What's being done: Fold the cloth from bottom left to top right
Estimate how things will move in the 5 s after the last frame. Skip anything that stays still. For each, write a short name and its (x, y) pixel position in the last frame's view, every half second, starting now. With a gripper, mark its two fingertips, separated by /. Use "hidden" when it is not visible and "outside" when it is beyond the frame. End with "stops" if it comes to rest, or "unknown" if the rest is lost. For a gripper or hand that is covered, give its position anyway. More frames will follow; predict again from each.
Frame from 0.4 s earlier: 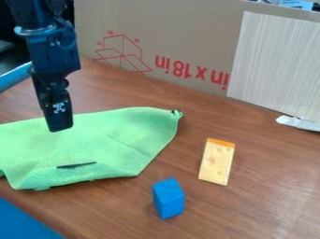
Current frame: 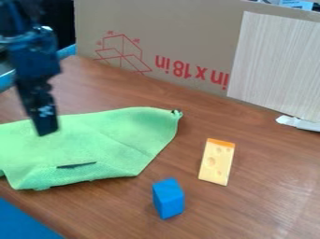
green cloth: (78, 145) (78, 145) (78, 145) (78, 145) (78, 145) (77, 144) (75, 144) (76, 143) (93, 140) (112, 134) (122, 132)
black robot gripper: (49, 134)/(47, 120) outside outside outside outside outside outside outside (53, 97)/(59, 95) (106, 82)/(112, 82) (131, 83)/(139, 83)

